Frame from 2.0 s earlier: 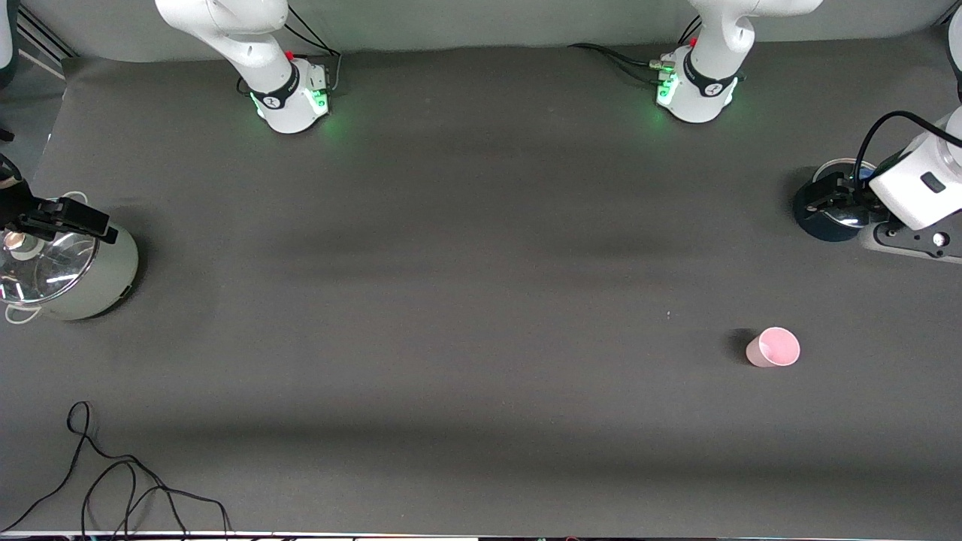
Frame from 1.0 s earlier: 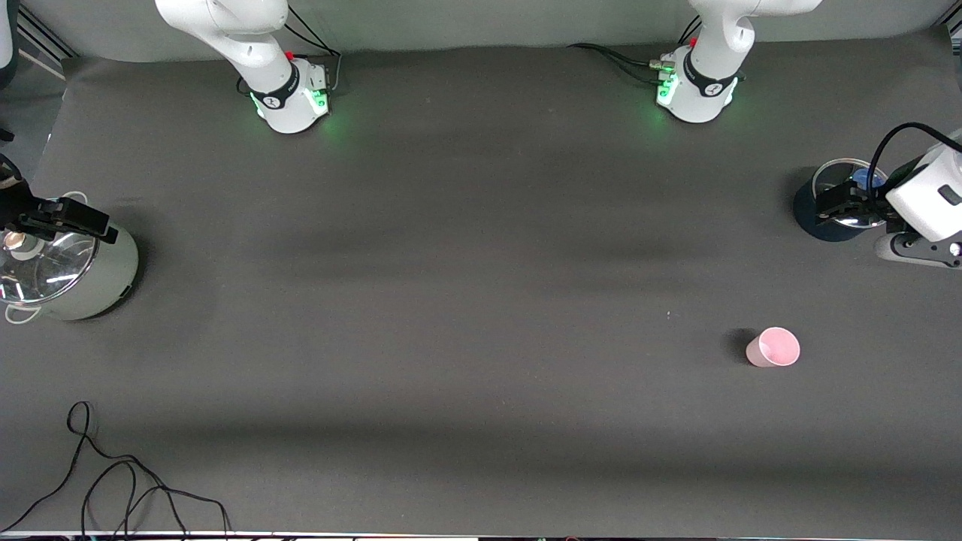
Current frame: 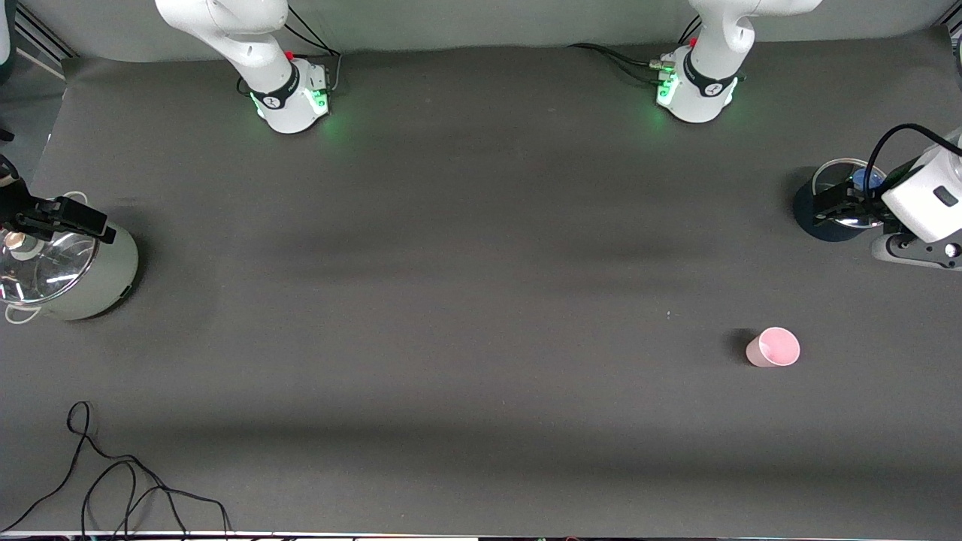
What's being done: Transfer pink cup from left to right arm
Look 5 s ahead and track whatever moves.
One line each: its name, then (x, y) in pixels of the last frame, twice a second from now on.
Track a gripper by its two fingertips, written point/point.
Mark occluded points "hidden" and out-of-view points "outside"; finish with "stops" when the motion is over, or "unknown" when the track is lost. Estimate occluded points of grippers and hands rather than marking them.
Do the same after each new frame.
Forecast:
robot's left gripper: (817, 220)/(882, 228) (817, 220)/(882, 228) (818, 219)/(883, 229) (818, 219)/(883, 229) (837, 221)/(899, 246) (878, 242)/(921, 289) (864, 265)/(885, 316) (822, 289)/(833, 335) (795, 298)/(803, 341) (795, 305)/(805, 347) (792, 315)/(804, 357)

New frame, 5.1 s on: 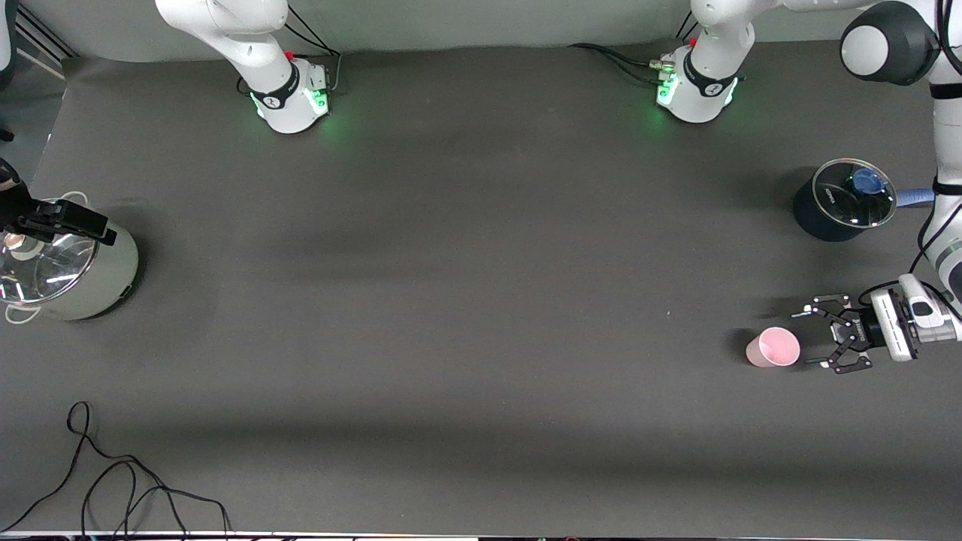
pink cup: (773, 347) (773, 347) (773, 347) (771, 348) (760, 357) (717, 383) (630, 411) (551, 409) (478, 390) (438, 366) (415, 344)
robot's left gripper: (793, 318)/(805, 360) (786, 324)/(799, 366) (775, 326)/(787, 367) (771, 333)/(781, 366) (762, 340)/(770, 369) (718, 372)/(728, 403) (624, 396)/(636, 428) (546, 396)/(561, 428) (463, 380)/(488, 406) (426, 354)/(454, 377) (398, 328)/(424, 352)
robot's right gripper: (55, 237)/(112, 239) (55, 237)/(112, 240) (55, 237)/(111, 240) (55, 237)/(111, 240) (55, 237)/(111, 240) (55, 237)/(111, 240) (54, 237)/(110, 240) (54, 237)/(110, 240) (56, 237)/(112, 240) (89, 240)/(148, 237) (128, 253)/(190, 243)

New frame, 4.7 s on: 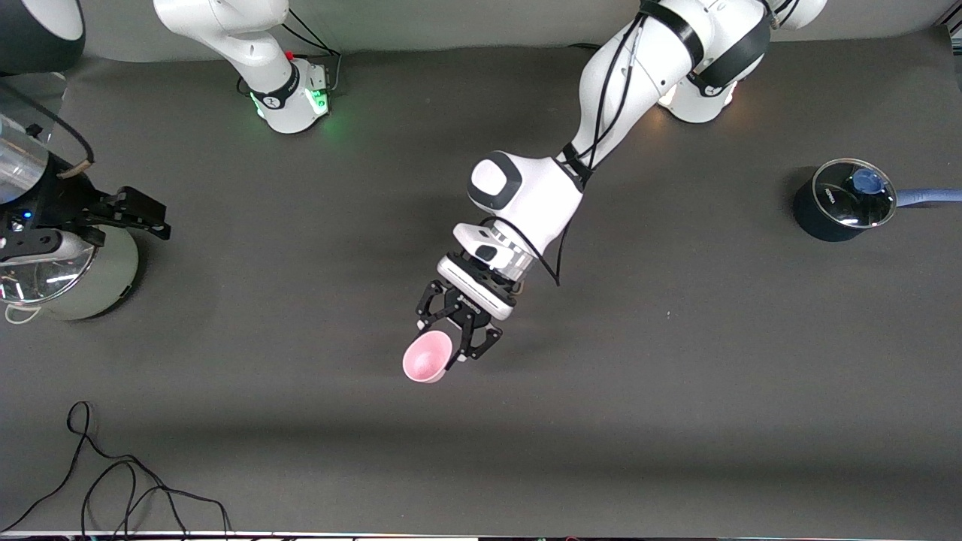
pink cup: (428, 356) (404, 335) (380, 314) (358, 295) (355, 290) stops
robot's left gripper: (416, 345)/(444, 368) (380, 311)/(404, 335) (363, 296)/(386, 321) (352, 280)/(373, 305) (348, 275)/(369, 300) (349, 276)/(370, 301) (350, 277)/(371, 302) (350, 277)/(371, 302) (347, 273)/(367, 298) (347, 273)/(367, 298) (350, 271)/(380, 307)
robot's right gripper: (106, 241)/(166, 234) (142, 271)/(203, 261) (179, 305)/(238, 291) (223, 302)/(282, 288) (255, 294)/(312, 290) (290, 293)/(343, 291) (297, 292)/(348, 290) (311, 293)/(343, 292) (334, 292)/(336, 292) stops

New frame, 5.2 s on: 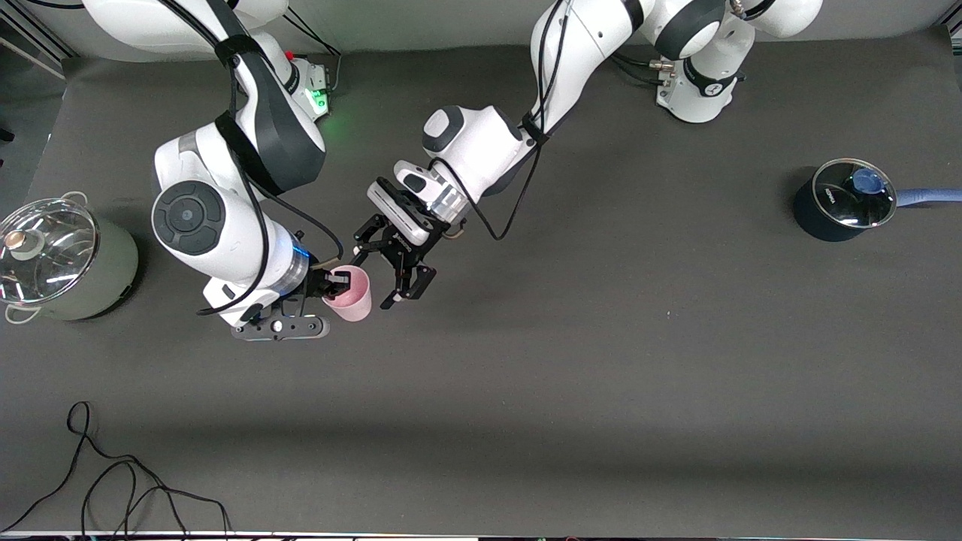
pink cup: (347, 293) (334, 297) (265, 311) (174, 314) (151, 319) (178, 340) (185, 348) stops
robot's left gripper: (350, 272)/(381, 308) (370, 293)/(403, 328) (405, 326)/(439, 362) (492, 369)/(524, 416) (625, 383)/(659, 434) (774, 363)/(811, 412) (834, 322)/(878, 359) (833, 276)/(886, 291) (782, 252)/(845, 259) (780, 246)/(842, 251) (774, 231)/(834, 235)
robot's right gripper: (329, 295)/(331, 295) (318, 298)/(321, 298) (246, 315)/(249, 315) (142, 319)/(145, 318) (133, 323)/(134, 322) (163, 343)/(165, 342) (167, 352)/(169, 352) (172, 356)/(177, 355) (137, 364)/(173, 358) (51, 320)/(103, 312) (81, 273)/(135, 267)

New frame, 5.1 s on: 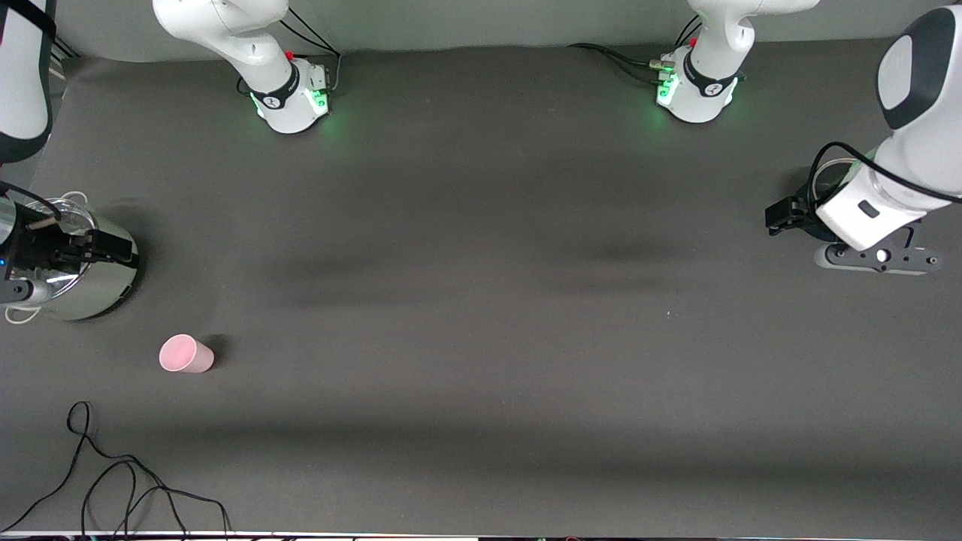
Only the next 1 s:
robot's right gripper: (81, 268)/(135, 262) (79, 249)/(133, 245) (68, 240)/(125, 237)

